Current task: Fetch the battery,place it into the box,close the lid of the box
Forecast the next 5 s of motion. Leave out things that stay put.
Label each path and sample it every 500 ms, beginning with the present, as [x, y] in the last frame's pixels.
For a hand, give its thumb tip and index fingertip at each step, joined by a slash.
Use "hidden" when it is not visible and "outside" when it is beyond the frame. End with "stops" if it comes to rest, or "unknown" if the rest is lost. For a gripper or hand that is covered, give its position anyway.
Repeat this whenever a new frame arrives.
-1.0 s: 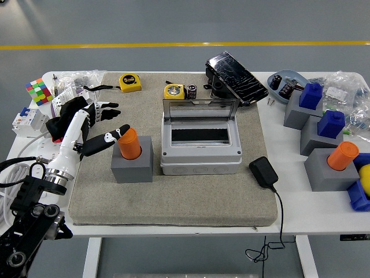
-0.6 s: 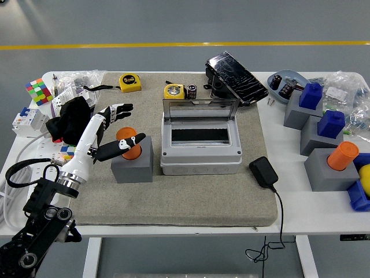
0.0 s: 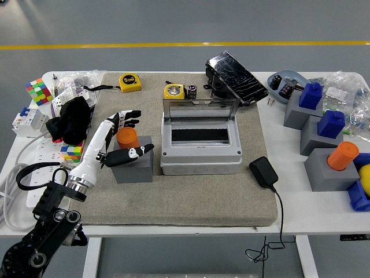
orange cylindrical battery: [129, 144] [131, 144] [133, 144] [132, 141] [167, 135] [199, 134] [212, 135] [208, 136] hidden hidden hidden
black and white robot hand: [153, 146]/[140, 112] [159, 151]/[147, 115] [162, 147]/[150, 126] [164, 140]/[146, 137] [199, 147]/[185, 126] [225, 154]/[221, 125] [233, 157]/[236, 123] [228, 148]/[232, 108] [232, 127]/[232, 79] [219, 119]/[216, 75] [210, 127]/[209, 93]

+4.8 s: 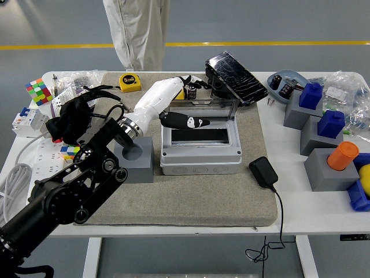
tinted transparent box lid: [201, 109] [201, 116] [201, 125] [201, 134] stops
black and white robot hand: [209, 122]/[209, 87] [212, 135]/[209, 103] [214, 150]/[210, 121] [204, 139]/[197, 109] [164, 114]/[156, 87] [134, 108]/[124, 85] [124, 109]/[113, 87] [120, 106]/[110, 85] [119, 104]/[105, 83] [121, 105]/[110, 85] [123, 105]/[112, 86]
human hand on the right: outside outside [240, 13]/[241, 18] [186, 38]/[193, 40] [107, 36]/[115, 38] outside outside outside outside outside outside

